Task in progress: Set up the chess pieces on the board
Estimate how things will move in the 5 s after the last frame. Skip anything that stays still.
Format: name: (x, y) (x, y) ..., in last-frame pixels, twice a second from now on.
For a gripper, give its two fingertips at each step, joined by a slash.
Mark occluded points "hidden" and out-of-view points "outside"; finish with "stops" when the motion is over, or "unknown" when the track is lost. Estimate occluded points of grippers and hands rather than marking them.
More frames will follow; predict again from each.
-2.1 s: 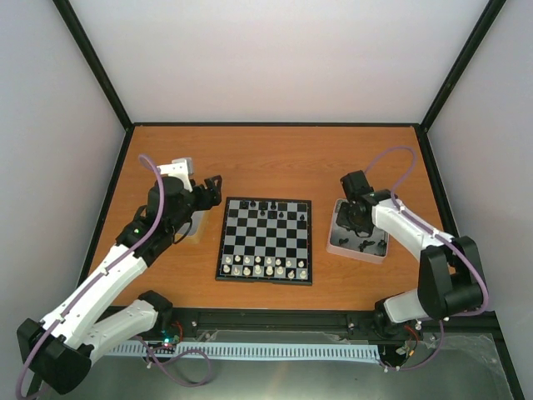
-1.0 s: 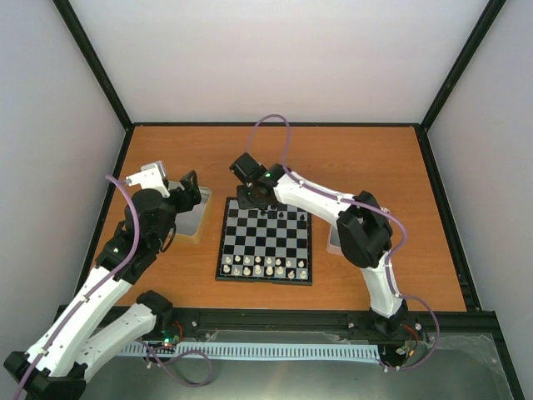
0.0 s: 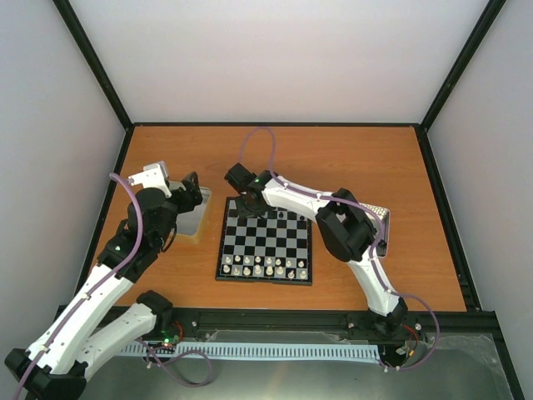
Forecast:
black chess rook: hidden hidden hidden (368, 228) hidden hidden hidden hidden hidden (328, 201) hidden
left gripper: (195, 173)/(200, 200) (196, 173)/(201, 200) (198, 174)/(203, 200) (202, 174)/(206, 200) (206, 174)/(209, 199) (208, 173)/(210, 199) (208, 173)/(210, 199) (218, 177)/(220, 200) (247, 187)/(246, 202) (286, 205)/(282, 214) (292, 204)/(288, 215)
right gripper: (239, 215)/(242, 209) (237, 215)/(240, 207) (264, 207)/(268, 200) (307, 204)/(312, 197) (345, 223)/(352, 218) (349, 226)/(356, 222) (351, 223)/(356, 219) (350, 218)/(354, 214) (344, 209)/(345, 204) (329, 200)/(329, 193) (317, 202)/(317, 195)

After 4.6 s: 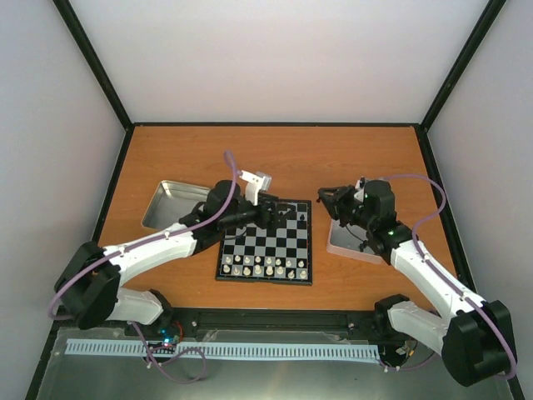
black chess rook: (319, 200) hidden hidden hidden hidden hidden hidden hidden (302, 207) stops
left gripper: (296, 208)/(292, 217) (291, 203)/(287, 215) (286, 198)/(282, 213) (261, 200)/(259, 215) (236, 201)/(237, 216) stops
right gripper: (320, 198)/(320, 192) (316, 203)/(317, 197) (312, 207)/(313, 202) (294, 220)/(295, 214) (280, 231)/(281, 226) (286, 220)/(288, 216) (294, 209)/(296, 205) (297, 209)/(301, 206) (300, 206)/(307, 203) (345, 215)/(352, 210) (350, 227)/(357, 221)

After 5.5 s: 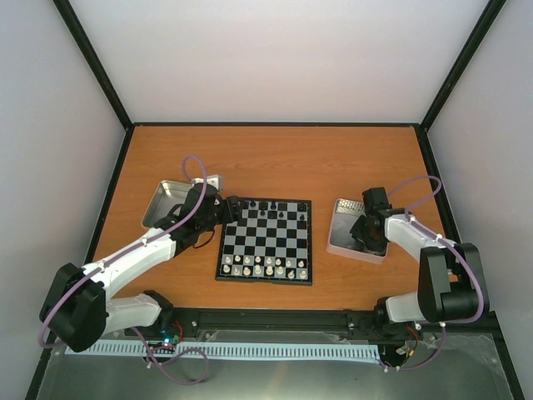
black chess bishop: hidden hidden hidden hidden hidden hidden (356, 222) (344, 222) (345, 221) hidden hidden
left gripper: (239, 201)/(240, 217) (239, 201)/(240, 217) (239, 201)/(240, 217) (239, 201)/(240, 217) (243, 202)/(244, 217) (250, 203)/(249, 218) (283, 211)/(280, 222) (334, 223)/(332, 227) (332, 218)/(330, 223) (314, 215)/(311, 223) (295, 219)/(292, 229)
right gripper: (356, 238)/(362, 233) (358, 234)/(363, 229) (360, 229)/(364, 226) (362, 226)/(366, 222) (362, 223)/(365, 218) (361, 220)/(363, 215) (355, 220)/(356, 213) (345, 221)/(346, 213) (347, 220)/(347, 211) (340, 221)/(339, 213) (319, 224)/(319, 216)

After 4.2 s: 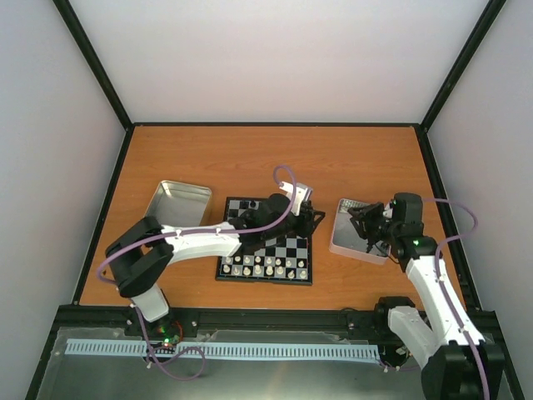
left gripper: (324, 213)/(321, 219) (305, 217)/(302, 226) (286, 220)/(283, 232) (266, 223)/(264, 238) (240, 219)/(238, 234) (234, 218)/(232, 233) (234, 218)/(232, 233) (234, 218)/(232, 233) (239, 217)/(238, 231) (257, 199)/(252, 209) (267, 215)/(265, 220)
right gripper: (351, 219)/(349, 211) (330, 222)/(329, 214) (309, 225)/(310, 218) (288, 227)/(289, 221) (269, 232)/(271, 227) (266, 241)/(269, 235) (266, 249)/(269, 243) (268, 252)/(270, 246) (272, 248)/(273, 242) (275, 229)/(277, 223) (270, 229)/(272, 223)

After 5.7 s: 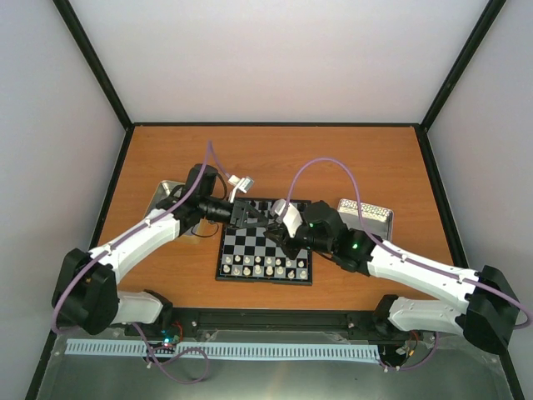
black chess bishop: (267, 223) (266, 222) hidden hidden hidden hidden (283, 206) stops
left gripper: (268, 220)/(266, 223) (266, 219)/(265, 223) (238, 199)/(237, 207) (239, 194)/(239, 204) (267, 192)/(264, 201) (283, 196)/(279, 202) (286, 204)/(281, 206) (287, 205)/(281, 207) (288, 201)/(279, 204) (283, 195)/(274, 200) (256, 193)/(249, 207)
right gripper: (265, 234)/(272, 225) (260, 238)/(267, 233) (271, 228)/(279, 223) (293, 224)/(295, 210) (308, 223)/(311, 207) (316, 222)/(320, 206) (317, 222)/(321, 206) (317, 222)/(321, 206) (319, 223)/(322, 207) (325, 224)/(329, 209) (347, 232)/(353, 218)

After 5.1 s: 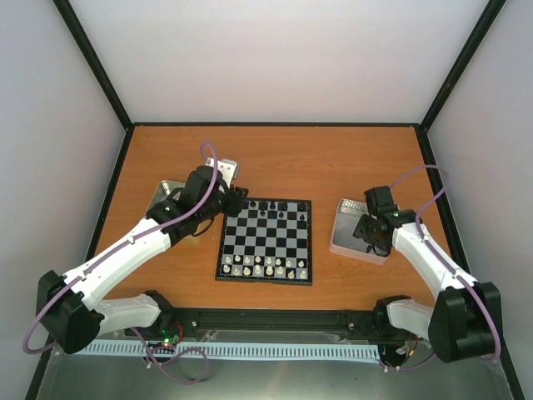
pink metal tin: (361, 232) (361, 232) (361, 232) (362, 232) (365, 233) (371, 236) (375, 238) stops
black chess pawn: (369, 248) (369, 248) (369, 248) (369, 248) (371, 250) (378, 252) (384, 253) stops
left gripper: (247, 193)/(242, 209) (245, 168)/(241, 188) (251, 138)/(248, 156) (250, 137)/(247, 156) (251, 136)/(247, 155) (250, 137)/(246, 156) (247, 142)/(242, 162) (243, 146)/(238, 165) stops
right gripper: (354, 235)/(361, 221) (356, 235)/(363, 225) (364, 224)/(374, 229) (366, 231)/(380, 241) (371, 237)/(388, 249) (379, 238)/(395, 249) (386, 236)/(398, 248) (388, 238)/(398, 250) (388, 238)/(399, 251) (387, 230)/(397, 243) (386, 219)/(394, 233)

